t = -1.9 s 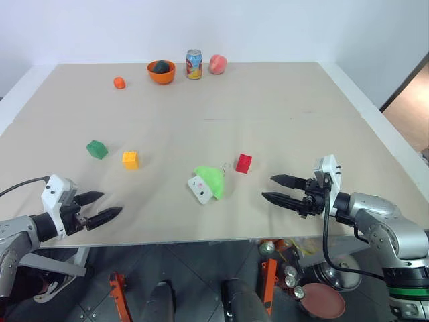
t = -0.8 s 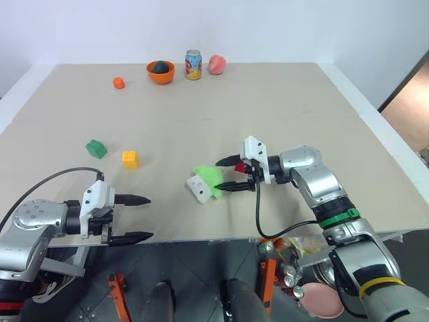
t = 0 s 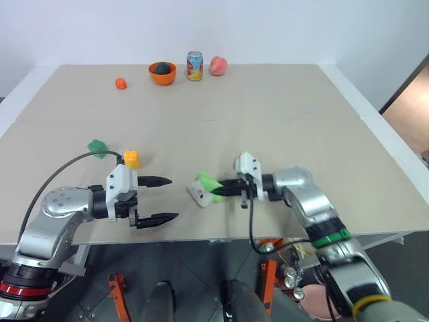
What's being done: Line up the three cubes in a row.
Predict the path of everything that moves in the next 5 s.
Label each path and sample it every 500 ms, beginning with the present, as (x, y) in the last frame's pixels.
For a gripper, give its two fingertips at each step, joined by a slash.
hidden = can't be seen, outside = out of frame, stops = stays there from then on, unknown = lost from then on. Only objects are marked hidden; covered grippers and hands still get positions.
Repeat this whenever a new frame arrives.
green and white plush mouse: (206, 189) (284, 137) (313, 132) (312, 142) (310, 142) (312, 141) (312, 141) (312, 141) (312, 141) (310, 140) (309, 140)
red cube: hidden (239, 162) (239, 162) (239, 162) (237, 162) (239, 162) (239, 162) (239, 162) (241, 171) (242, 183) (240, 188)
green cube: (98, 149) (95, 150) (95, 150) (93, 151) (92, 151) (93, 151) (93, 151) (93, 151) (93, 151) (91, 152) (89, 153)
yellow cube: (132, 160) (129, 160) (128, 160) (127, 161) (127, 162) (127, 161) (127, 161) (127, 161) (127, 161) (125, 162) (124, 162)
left gripper: (172, 182)/(179, 215) (185, 174)/(194, 205) (187, 171)/(196, 201) (187, 173)/(197, 202) (182, 176)/(192, 205) (182, 176)/(191, 206) (178, 175)/(188, 204) (174, 173)/(184, 203) (175, 174)/(183, 204) (179, 178)/(182, 210) (179, 182)/(181, 215)
right gripper: (212, 183)/(209, 192) (289, 133)/(283, 140) (309, 127)/(305, 133) (320, 117)/(301, 114) (282, 143)/(267, 163) (261, 153)/(250, 172) (251, 155)/(242, 173) (241, 158)/(235, 173) (243, 169)/(239, 181) (244, 180)/(241, 192) (242, 184)/(240, 198)

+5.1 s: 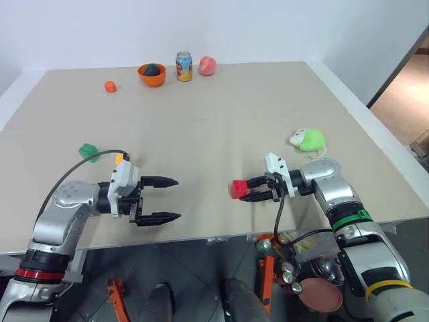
green cube: (89, 153) (88, 154) (88, 154) (87, 154) (90, 152) (88, 152) (88, 152) (88, 146) (103, 78) (174, 184) (191, 185)
left gripper: (178, 183)/(181, 215) (177, 182)/(180, 214) (167, 180)/(174, 209) (85, 143)/(108, 148) (58, 162)/(87, 160) (69, 157)/(97, 157) (77, 154)/(103, 156) (80, 148)/(98, 150) (96, 82)/(117, 87) (174, 180)/(179, 195) (192, 181)/(195, 195)
right gripper: (241, 184)/(239, 199) (240, 180)/(237, 203) (256, 168)/(259, 191) (229, 101)/(222, 127) (207, 129)/(197, 151) (211, 130)/(199, 151) (214, 129)/(202, 150) (217, 128)/(204, 150) (239, 155)/(234, 178) (268, 169)/(263, 190) (271, 176)/(266, 196)

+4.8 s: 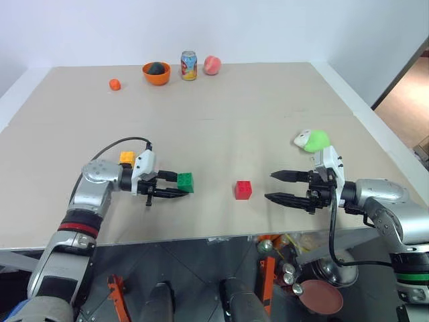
green cube: (185, 182) (200, 188) (205, 192) (210, 191) (212, 188) (211, 188) stops
left gripper: (186, 178)/(190, 193) (200, 186)/(203, 198) (205, 189)/(207, 202) (209, 186)/(211, 200) (212, 182)/(213, 199) (207, 181)/(206, 206) (181, 172)/(183, 202) (126, 165)/(144, 183) (103, 165)/(129, 170) (114, 165)/(141, 167) (119, 164)/(141, 163)
right gripper: (269, 175)/(264, 195) (273, 178)/(268, 198) (274, 182)/(269, 202) (276, 182)/(270, 202) (278, 182)/(271, 202) (276, 177)/(270, 197) (271, 166)/(266, 188) (255, 145)/(248, 169) (245, 138)/(237, 162) stops

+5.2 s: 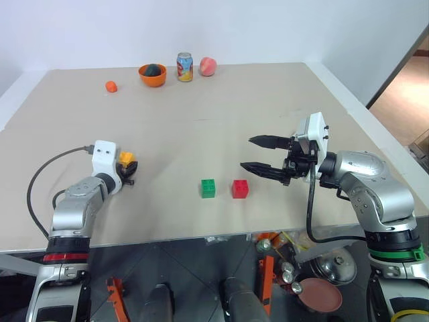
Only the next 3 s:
yellow cube: (126, 160) (147, 172) (162, 189) (172, 188) stops
left gripper: (119, 164)/(137, 162) (148, 169)/(159, 180) (166, 182)/(171, 199) (174, 181)/(180, 199) (175, 183)/(180, 200) (161, 183)/(162, 206) (147, 184)/(145, 212)
right gripper: (248, 140)/(240, 164) (263, 160)/(257, 183) (269, 169)/(264, 192) (273, 173)/(269, 195) (273, 171)/(268, 193) (271, 165)/(266, 188) (268, 160)/(263, 183)

